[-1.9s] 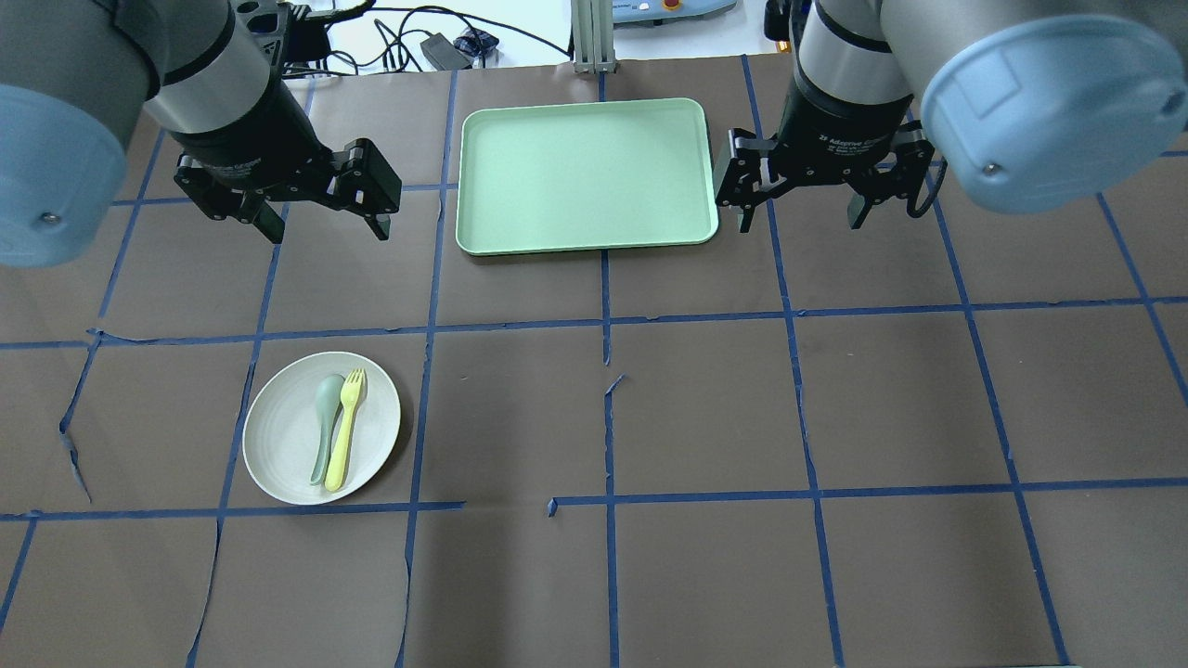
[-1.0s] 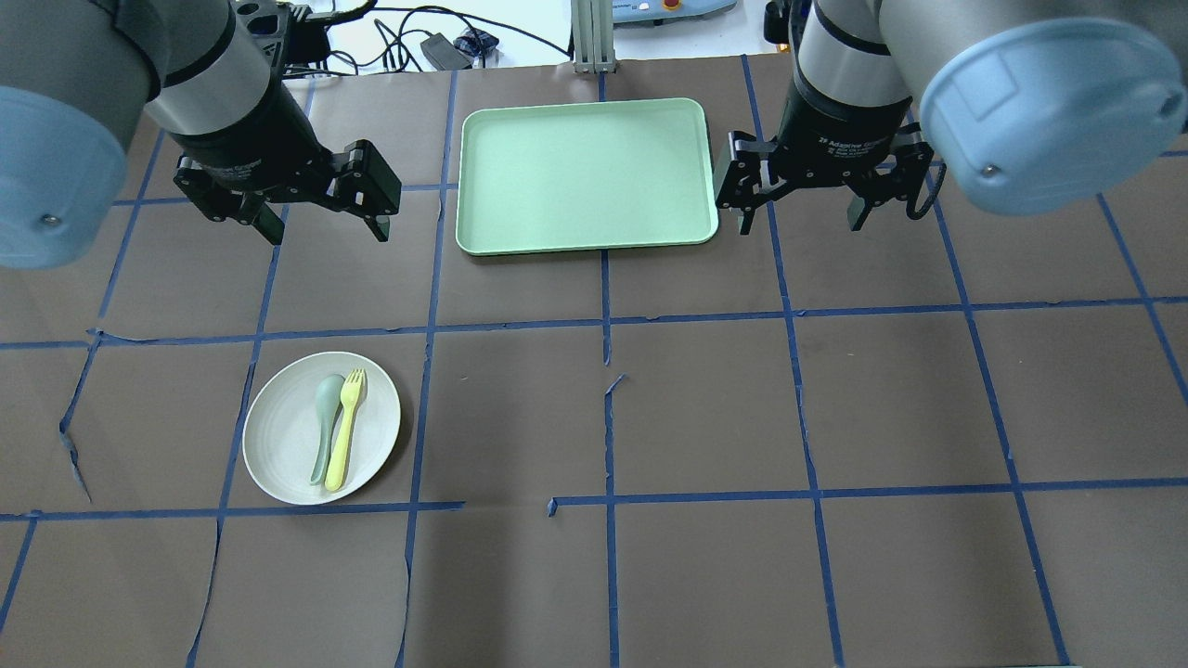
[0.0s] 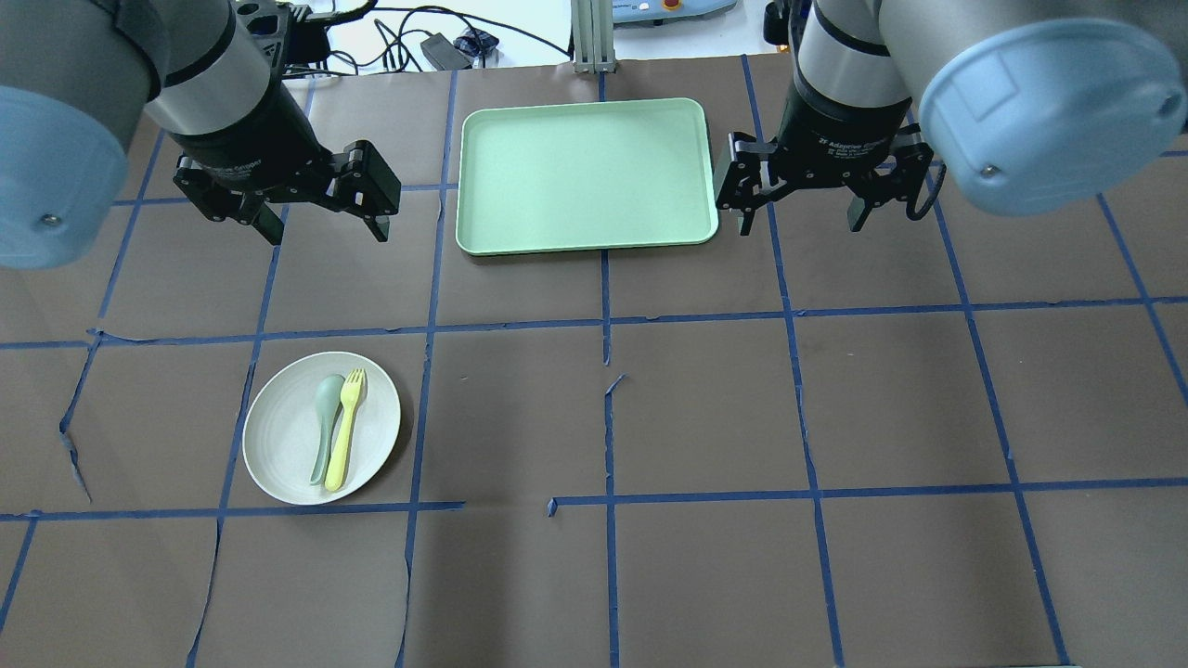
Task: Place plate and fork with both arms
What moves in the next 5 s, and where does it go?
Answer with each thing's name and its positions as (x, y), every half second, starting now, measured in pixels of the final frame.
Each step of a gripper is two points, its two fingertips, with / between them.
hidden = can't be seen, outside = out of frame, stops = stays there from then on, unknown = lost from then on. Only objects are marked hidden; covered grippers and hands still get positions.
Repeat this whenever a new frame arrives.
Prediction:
white round plate: (323, 427) (323, 427) (323, 427) (323, 427) (323, 427) (323, 427) (319, 427) (331, 391) (352, 340) (410, 243) (507, 168)
yellow fork: (345, 429) (345, 429) (345, 429) (345, 429) (345, 429) (345, 429) (341, 429) (354, 393) (376, 342) (433, 247) (525, 174)
pale green spoon: (325, 425) (325, 425) (325, 425) (325, 425) (325, 425) (325, 425) (321, 425) (334, 391) (355, 343) (412, 250) (505, 178)
robot's left gripper: (285, 237)/(381, 232) (285, 237)/(382, 233) (286, 253)/(380, 249) (247, 314)/(327, 304) (211, 391)/(281, 384) (226, 421)/(291, 416) (237, 429)/(278, 424) (251, 420)/(263, 418) (276, 359)/(280, 358) (343, 256)/(346, 255) (442, 176)/(445, 174)

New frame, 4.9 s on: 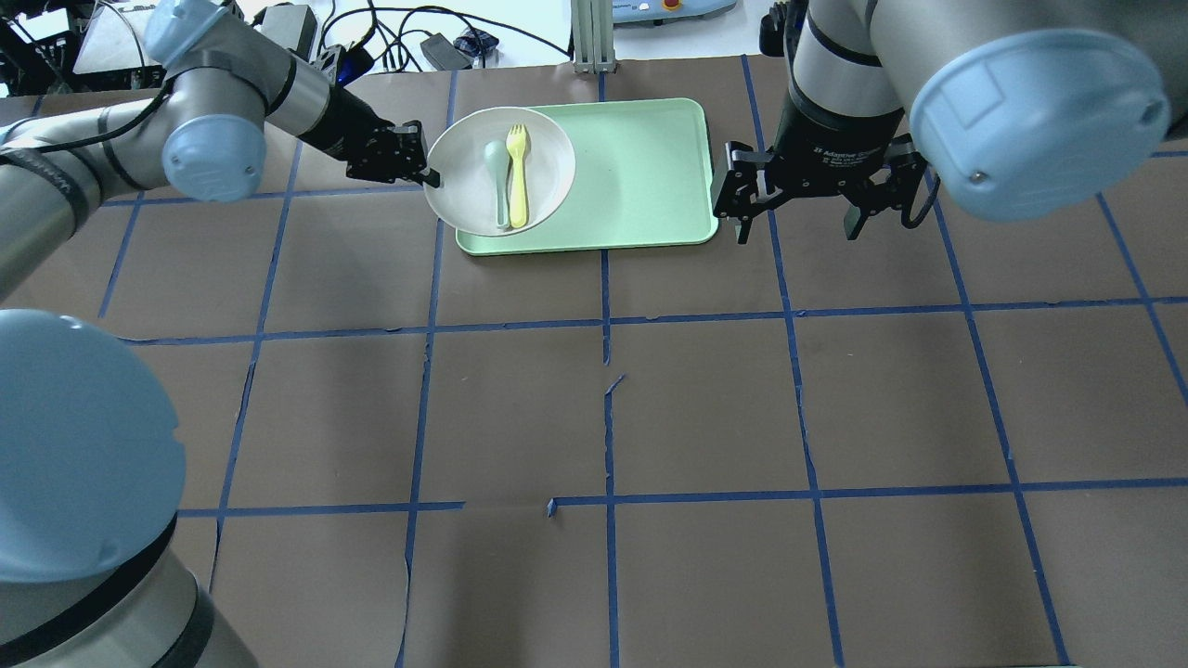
white round plate: (499, 171) (560, 152) (581, 160) stops
yellow fork: (518, 176) (576, 158) (594, 165) stops
pale green spoon: (498, 180) (557, 161) (578, 169) stops
robot's left gripper: (430, 184)/(432, 183) (499, 153)/(501, 152) (518, 162)/(521, 161) (521, 161)/(527, 159) (469, 159)/(517, 145) (361, 172)/(435, 162) (309, 219)/(401, 200) (296, 244)/(388, 227) stops
robot's right gripper: (747, 234)/(846, 231) (746, 236)/(844, 233) (744, 236)/(842, 233) (743, 236)/(841, 233) (744, 236)/(841, 233) (744, 236)/(842, 232) (744, 235)/(842, 232) (741, 227)/(839, 225) (704, 181)/(791, 180) (627, 142)/(691, 143) (597, 136)/(651, 137)

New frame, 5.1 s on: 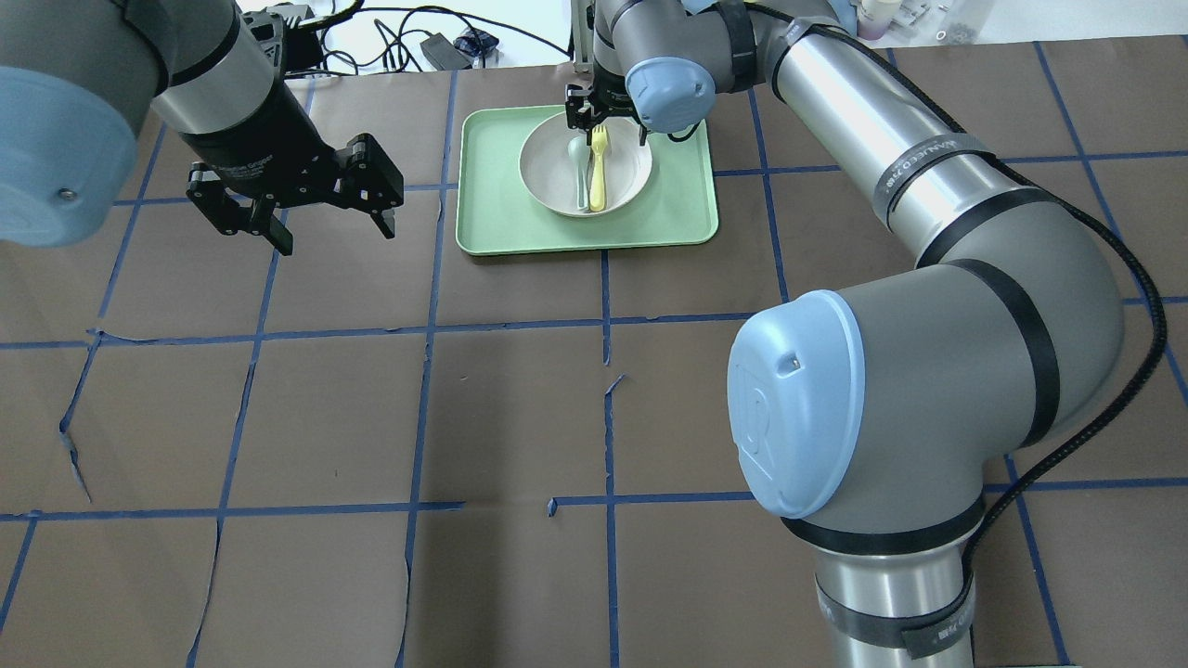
yellow fork: (598, 169) (598, 169) (598, 169) (598, 169) (604, 168) (611, 157) (639, 138) (672, 148) (679, 171) stops
robot's right gripper: (596, 138)/(648, 138) (589, 157)/(631, 158) (593, 171)/(629, 171) (594, 176)/(629, 175) (602, 180)/(626, 180) (609, 171)/(622, 171) (639, 151)/(652, 150) (671, 165)/(684, 163) (672, 185)/(690, 183) (666, 162)/(721, 156) (740, 119)/(818, 114)

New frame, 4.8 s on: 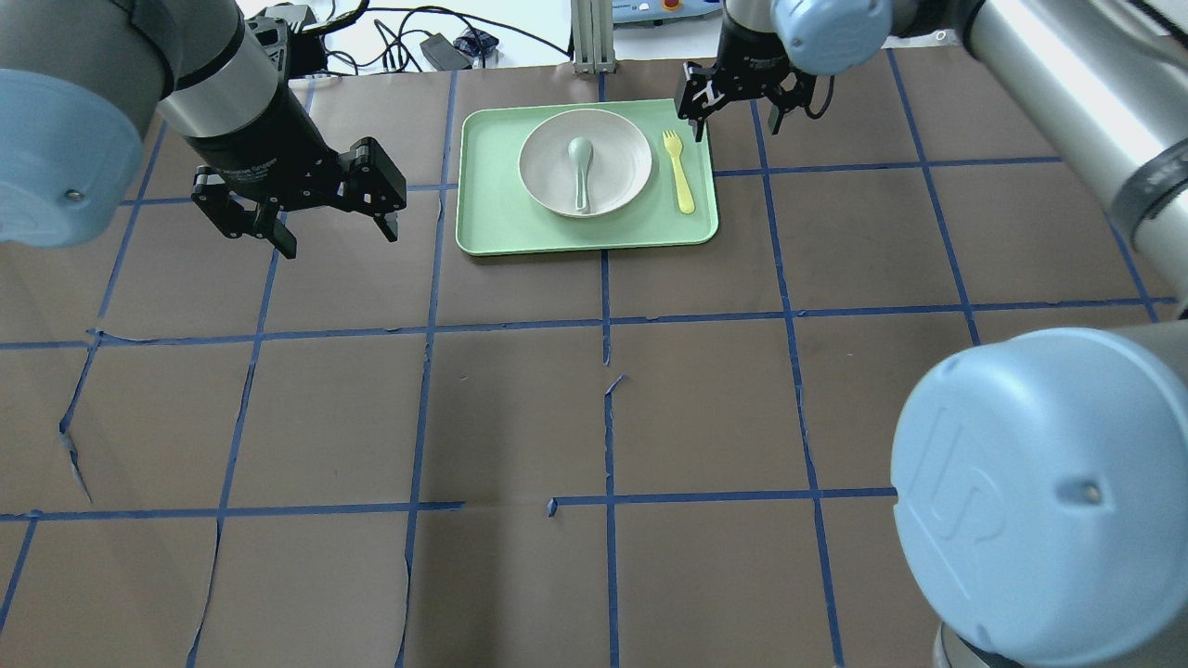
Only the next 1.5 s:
robot's right gripper: (707, 133)/(778, 127) (773, 149)/(862, 145) (802, 243)/(897, 237) (807, 239)/(904, 233)

